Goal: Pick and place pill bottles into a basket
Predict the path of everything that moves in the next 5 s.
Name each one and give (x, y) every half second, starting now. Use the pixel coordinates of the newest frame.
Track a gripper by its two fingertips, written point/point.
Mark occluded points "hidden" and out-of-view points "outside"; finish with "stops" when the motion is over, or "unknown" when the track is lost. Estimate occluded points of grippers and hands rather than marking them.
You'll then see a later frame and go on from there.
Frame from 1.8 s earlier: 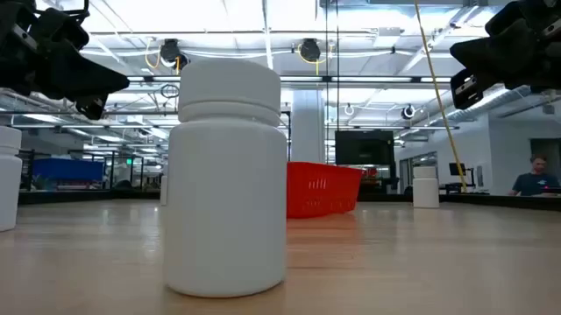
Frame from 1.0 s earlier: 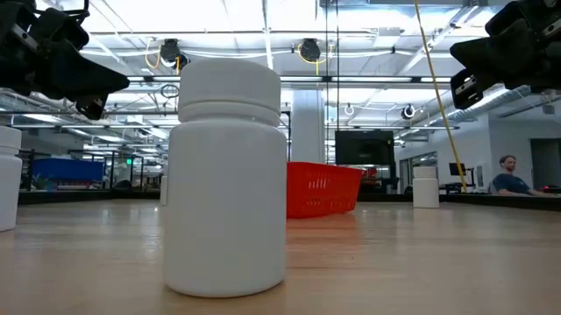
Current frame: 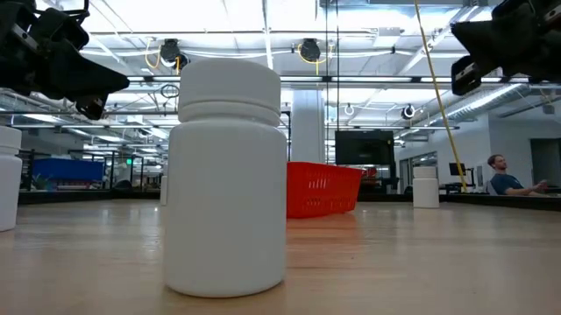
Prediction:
white pill bottle: (426, 187) (426, 187) (426, 187) (426, 187) (426, 187) (426, 187) (426, 187) (426, 187) (416, 183) (383, 154) (337, 121)
robot's right gripper: (450, 34)/(450, 34) (455, 21)/(455, 21) (426, 38)/(426, 38) (391, 91)/(396, 97) (397, 115)/(417, 122) (404, 150)/(426, 153) (412, 170)/(435, 169) (417, 173)/(435, 172) (419, 172)/(428, 172) (380, 146)/(387, 149) (341, 92)/(346, 99)

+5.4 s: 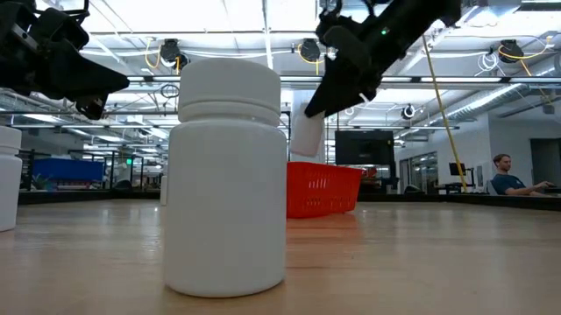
white pill bottle: (308, 130) (309, 171) (312, 183) stops
robot's right gripper: (311, 113)/(317, 116) (311, 152)/(316, 153) (311, 163)/(317, 163) (306, 160)/(313, 160) (303, 134)/(309, 136) (326, 27)/(318, 54) outside outside outside outside outside

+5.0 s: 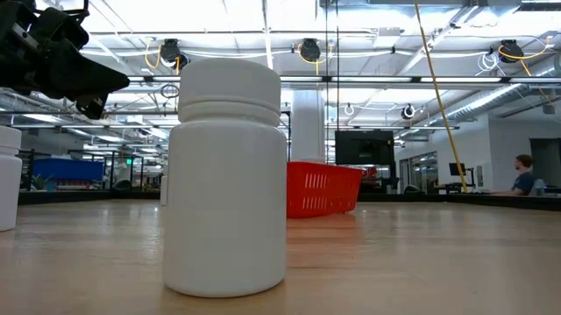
white pill bottle: hidden hidden (387, 72) (281, 93) hidden hidden hidden hidden hidden hidden hidden
robot's right gripper: outside outside (363, 37)/(358, 43) (275, 81)/(280, 84) (268, 134)/(274, 134) (268, 144)/(274, 145) (266, 152)/(272, 153) (264, 150)/(272, 152) (265, 150)/(275, 151) (266, 151)/(275, 152) (293, 114)/(299, 120)

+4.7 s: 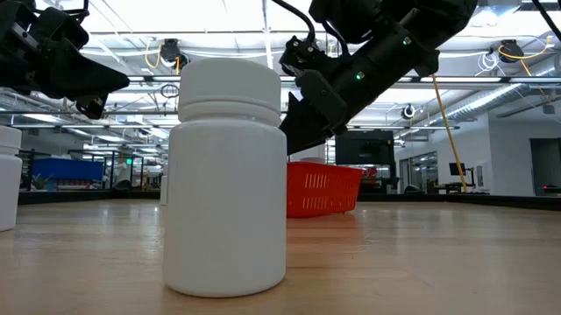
robot's left gripper: (128, 83)/(126, 81) (128, 83)/(126, 81) (128, 83)/(126, 81) (128, 83)/(126, 81) (128, 83)/(126, 81) (128, 83)/(126, 81) (128, 83)/(126, 81) (128, 83)/(126, 81) (133, 64)/(131, 61) (130, 62)/(127, 59) (166, 51)/(164, 49)
robot's right gripper: (268, 152)/(276, 153) (310, 55)/(311, 70) outside outside/(408, 2) (450, 39)/(431, 60) (445, 56)/(436, 68) (449, 84)/(444, 91) stops

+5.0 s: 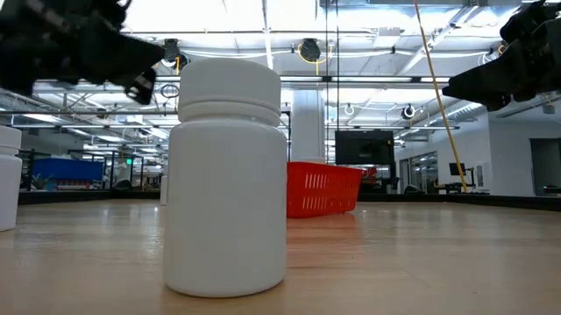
white pill bottle: (225, 178) (225, 178) (225, 178) (225, 178) (225, 178) (225, 178) (243, 173) (299, 137) (319, 116) (319, 130) (316, 163)
robot's left gripper: (166, 51)/(164, 49) (183, 38)/(177, 35) (246, 48)/outside (249, 48)/outside (282, 117)/(157, 54) (303, 151)/(187, 99) (286, 153)/(218, 123) (325, 129)/(296, 105) (333, 85)/(328, 73) (324, 132)/(324, 126) (324, 165)/(326, 162)

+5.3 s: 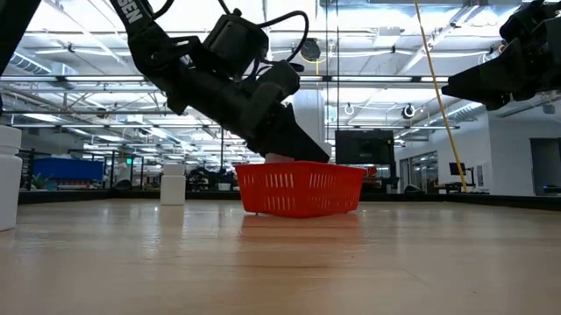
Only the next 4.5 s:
white pill bottle: (173, 185) (173, 185) (173, 185) (173, 185) (173, 185) (173, 185) (173, 185) (174, 183) (179, 177) (185, 171)
robot's left gripper: (325, 163)/(327, 159) (325, 162)/(330, 156) (296, 133)/(294, 129) (211, 120)/(208, 116) (172, 149)/(178, 149) (171, 155)/(175, 154) (171, 155)/(175, 155) (176, 169)/(179, 169) (179, 173)/(182, 173) (185, 167)/(187, 165)

